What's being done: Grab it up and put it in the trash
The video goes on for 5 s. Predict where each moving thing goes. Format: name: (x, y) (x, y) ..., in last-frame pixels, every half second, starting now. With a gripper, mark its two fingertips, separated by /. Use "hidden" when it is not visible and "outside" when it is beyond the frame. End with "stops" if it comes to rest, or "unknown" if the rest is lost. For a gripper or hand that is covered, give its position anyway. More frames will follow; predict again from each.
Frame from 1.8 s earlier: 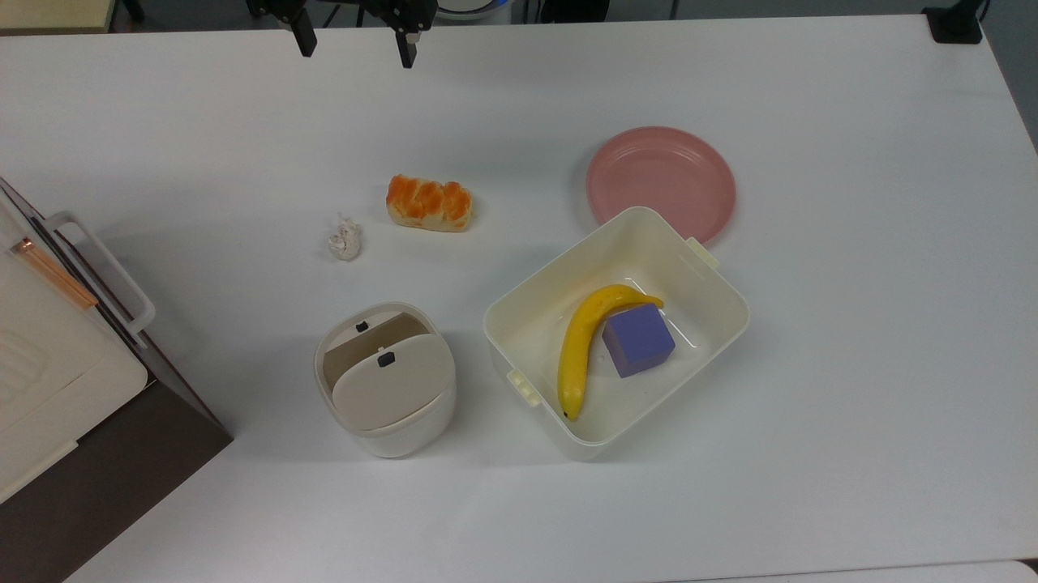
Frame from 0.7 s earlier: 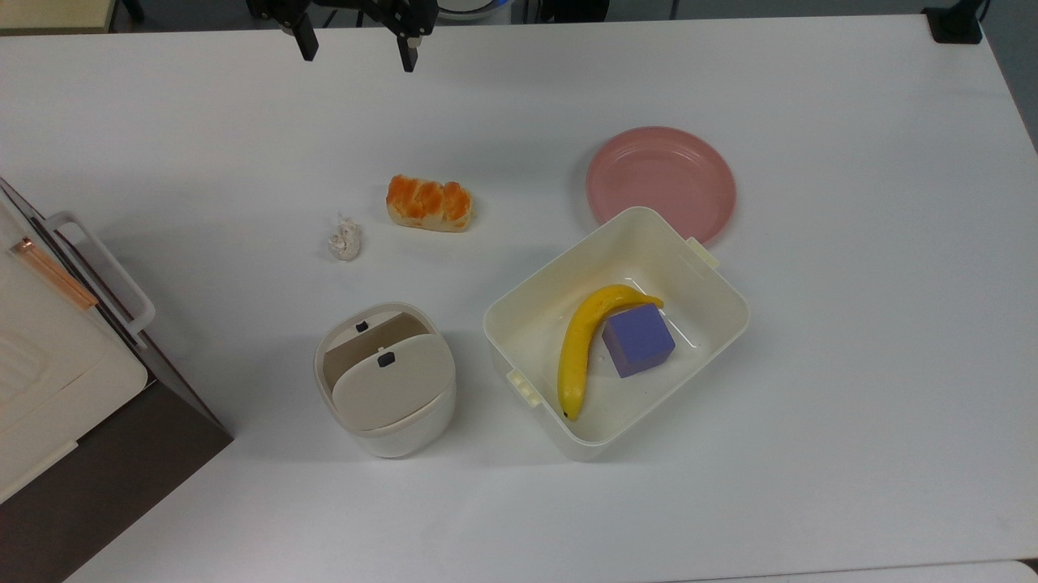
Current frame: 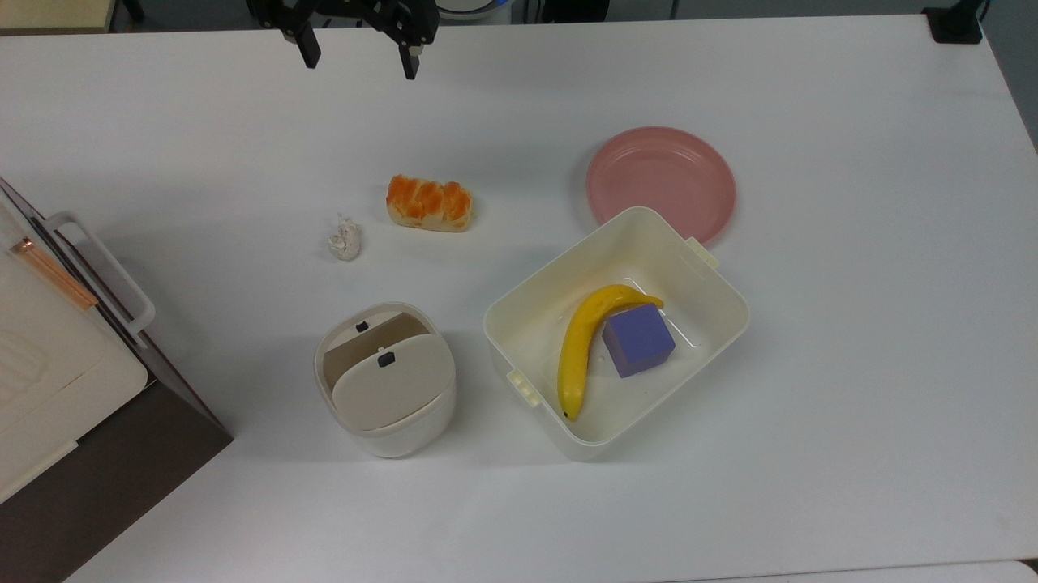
gripper: (319, 66)/(408, 75) (321, 70)/(410, 79) (326, 71)/(416, 79) (327, 70)/(416, 78) (303, 100)/(392, 113) (276, 175)/(359, 192) (272, 231)/(347, 254) (295, 238)/(362, 261) (308, 234)/(369, 254) (314, 235)/(365, 252) (329, 239)/(354, 247)

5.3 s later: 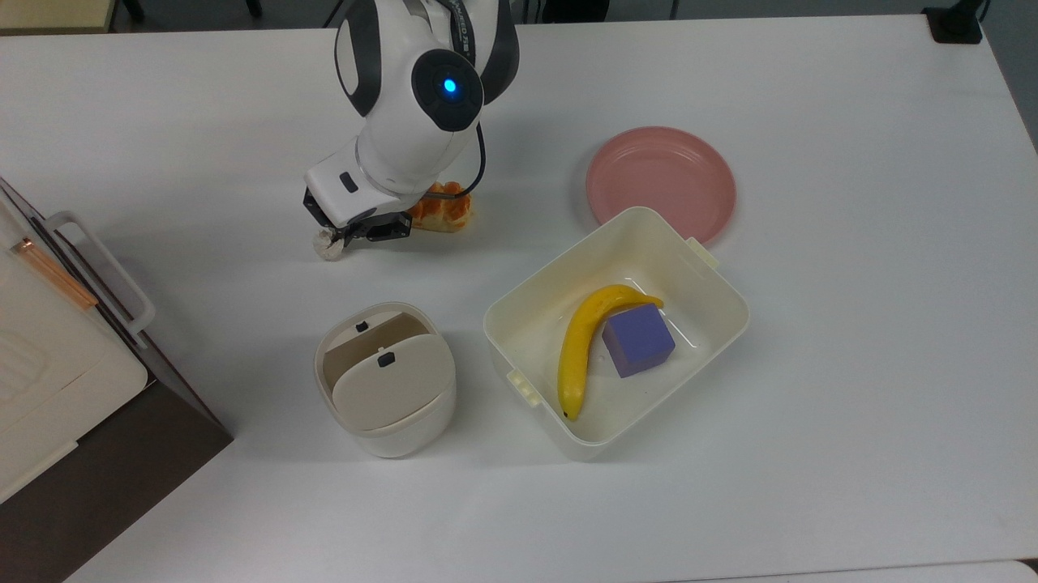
crumpled white paper: (332, 241) (325, 252) (328, 253) (335, 290) (344, 322) (349, 332) hidden hidden hidden hidden hidden
gripper: (337, 244)/(342, 246) (336, 254)/(341, 256) (334, 238)/(340, 240) (343, 292)/(349, 294) (355, 320)/(361, 322) (364, 333)/(376, 340) (347, 317)/(401, 348) (325, 277)/(390, 299) (271, 181)/(362, 193) (241, 120)/(333, 131) (228, 96)/(321, 107)

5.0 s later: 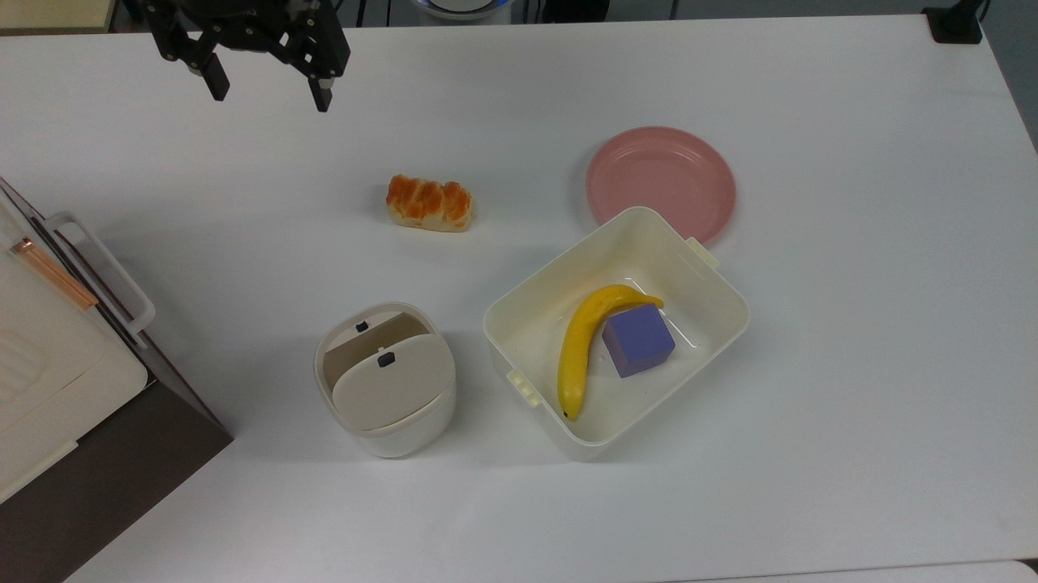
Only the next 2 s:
gripper: (229, 96)/(321, 106) (253, 65)/(349, 74) (269, 55)/(362, 69) (276, 40)/(368, 53) (288, 40)/(381, 52)

